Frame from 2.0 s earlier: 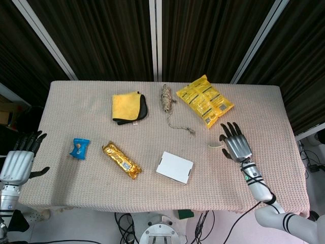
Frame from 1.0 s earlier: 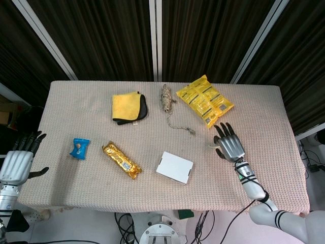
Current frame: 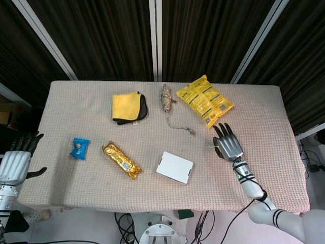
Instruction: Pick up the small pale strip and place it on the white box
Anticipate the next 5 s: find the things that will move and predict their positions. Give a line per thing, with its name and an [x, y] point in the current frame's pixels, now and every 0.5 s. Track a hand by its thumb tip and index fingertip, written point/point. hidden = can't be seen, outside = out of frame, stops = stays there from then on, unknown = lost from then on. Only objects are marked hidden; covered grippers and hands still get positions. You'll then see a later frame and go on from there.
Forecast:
small pale strip: [216, 146] hidden [177, 157] [174, 161] [173, 163] [173, 163] [173, 164] stops
right robot hand: [215, 147]/[215, 145] [195, 150]/[194, 147] [177, 157]/[175, 154] [173, 161]/[171, 157] [174, 163]/[171, 159] [177, 165]/[172, 159] [179, 168]/[174, 162] [178, 174]/[172, 167] [170, 184]/[170, 167] [170, 179]/[169, 168] [169, 179]/[169, 168]

